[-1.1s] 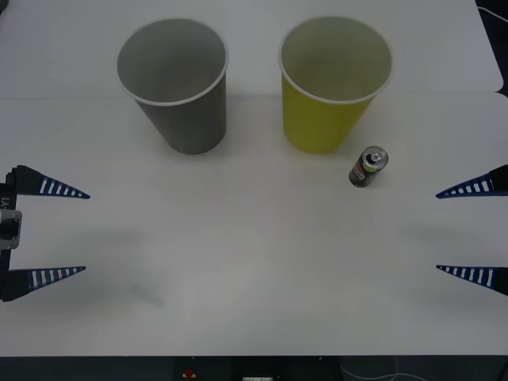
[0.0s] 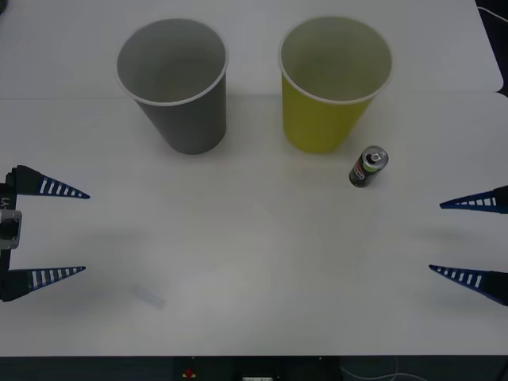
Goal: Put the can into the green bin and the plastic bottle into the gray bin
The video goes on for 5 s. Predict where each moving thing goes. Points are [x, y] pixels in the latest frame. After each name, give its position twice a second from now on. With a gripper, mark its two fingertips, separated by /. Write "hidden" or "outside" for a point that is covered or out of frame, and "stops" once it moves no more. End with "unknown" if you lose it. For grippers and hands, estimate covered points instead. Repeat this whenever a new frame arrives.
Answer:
black Pepsi can: [368, 167] [368, 167] [368, 167] [368, 167] [368, 167] [368, 167] [368, 167] [370, 168] [374, 173] [378, 178] [388, 169]
robot's right gripper: [433, 269]/[441, 212] [428, 261]/[445, 213] [403, 249]/[425, 209] [385, 230]/[410, 197] [368, 209]/[395, 182] [351, 189]/[379, 166] [340, 180]/[369, 157] [346, 174]/[361, 162] [351, 170]/[353, 168] [356, 179]/[358, 177] [368, 185]/[369, 183]

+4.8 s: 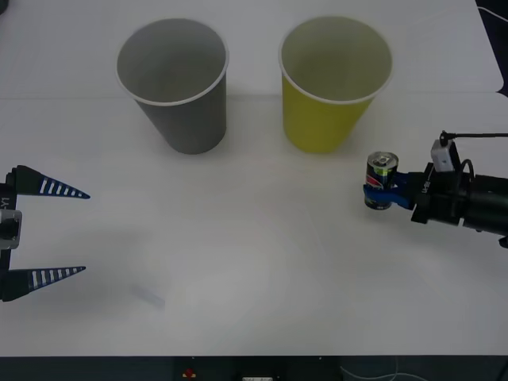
black Pepsi can: [381, 181] [399, 150] [418, 119] [403, 63] [381, 35] [367, 29] [306, 93] [331, 106] [329, 105] stops
robot's right gripper: [362, 185]/[363, 184] [378, 175]/[379, 173] [395, 135]/[396, 134] [385, 74]/[386, 73] [360, 45]/[362, 44] [350, 41]/[358, 36] [338, 55]/[370, 31] [359, 72]/[389, 42] [399, 143]/[420, 92] [453, 219]/[457, 154] [483, 249]/[479, 182]

